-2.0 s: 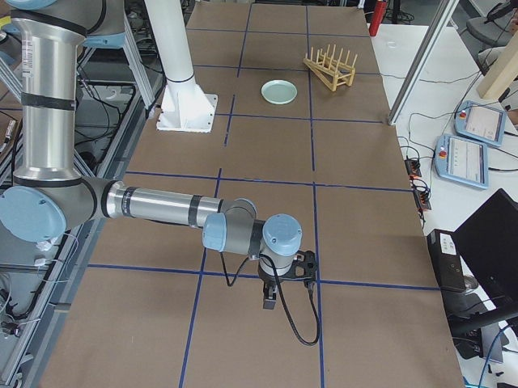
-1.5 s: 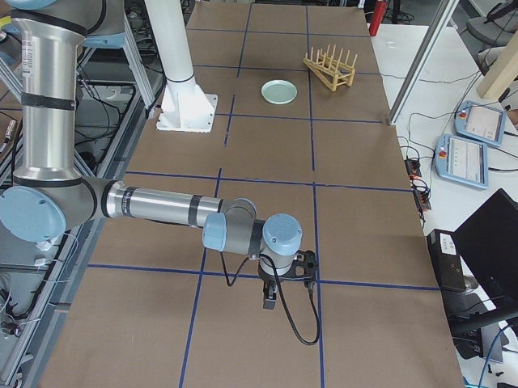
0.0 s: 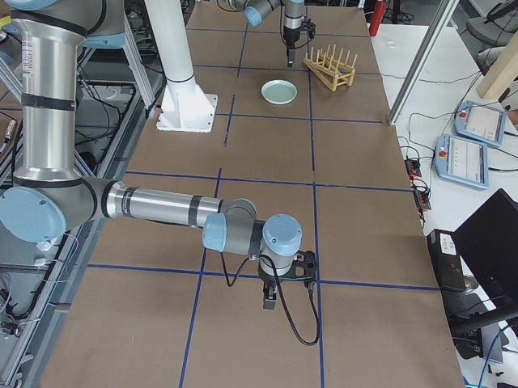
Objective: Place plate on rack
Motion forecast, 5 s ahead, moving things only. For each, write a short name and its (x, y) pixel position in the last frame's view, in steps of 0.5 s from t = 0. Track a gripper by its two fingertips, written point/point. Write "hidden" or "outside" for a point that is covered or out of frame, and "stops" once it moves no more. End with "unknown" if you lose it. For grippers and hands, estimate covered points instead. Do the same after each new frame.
pale green plate: (279, 92) (279, 92) (279, 92) (279, 92) (279, 92) (279, 92) (279, 92) (276, 91) (286, 67) (296, 42) (309, 21)
robot's left gripper: (287, 58)/(288, 69) (281, 82)/(283, 94) (277, 95)/(278, 107) (276, 98)/(277, 109) (275, 101)/(276, 110) (274, 103)/(275, 111) (274, 105)/(275, 109) (274, 104)/(274, 105) (279, 82)/(279, 82) (304, 44)/(304, 44) (319, 13)/(319, 14)

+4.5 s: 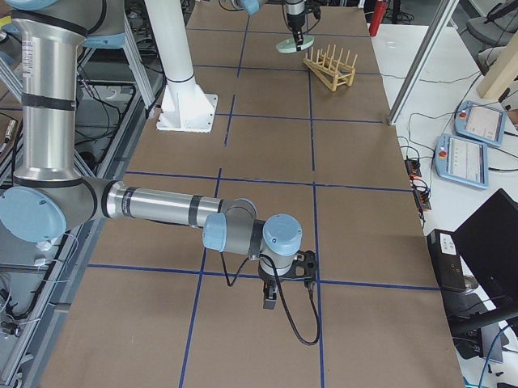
pale green plate: (295, 44) (308, 23) (319, 5) (321, 11) (323, 18) (335, 20) (344, 24) (353, 27) (352, 32) (349, 38) (347, 44)
robot's left gripper: (302, 46)/(303, 46) (319, 15)/(319, 15) (320, 4)/(320, 4) (318, 5)/(318, 4) (322, 11)/(322, 10) (336, 10)/(336, 10) (347, 13)/(347, 12) (353, 18)/(354, 18) (351, 25)/(352, 24) (350, 30)/(350, 29) (346, 36)/(347, 36)

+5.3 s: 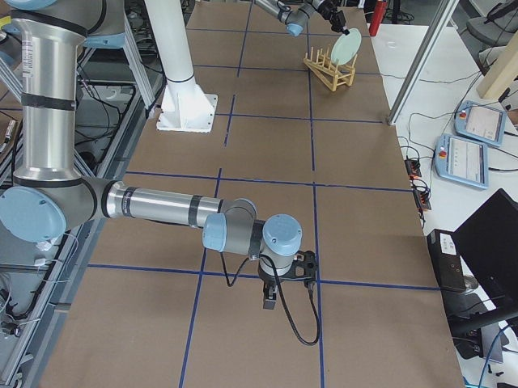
robot's left gripper: (346, 39)/(346, 39) (345, 42)/(345, 42) (342, 44)/(346, 36) (341, 40)/(344, 34) (336, 19)/(337, 18) (323, 2)/(321, 9) outside/(310, 5) outside/(298, 2) outside/(289, 4) outside/(285, 3) outside/(286, 2)

